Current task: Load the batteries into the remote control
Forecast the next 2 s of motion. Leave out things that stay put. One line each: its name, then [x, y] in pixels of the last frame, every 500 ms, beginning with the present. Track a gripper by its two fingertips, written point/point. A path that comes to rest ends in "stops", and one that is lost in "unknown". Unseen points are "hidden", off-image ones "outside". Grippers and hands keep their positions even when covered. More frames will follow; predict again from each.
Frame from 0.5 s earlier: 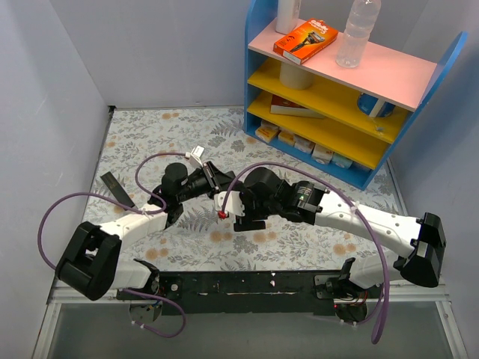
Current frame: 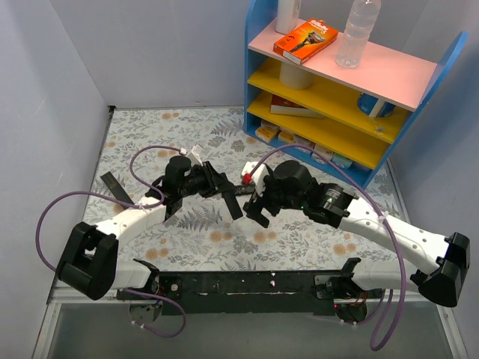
plain black remote control: [230, 198] [224, 209] [216, 222] stops
robot's left gripper: [231, 186]/[233, 185] [224, 199]/[227, 197] [209, 214]/[221, 205] [176, 195]/[196, 178] [103, 166]/[125, 146]
robot's right gripper: [247, 214]/[258, 189] [265, 198]/[286, 184] [270, 197]/[292, 187] [298, 183]/[325, 179] [331, 168]/[362, 168]

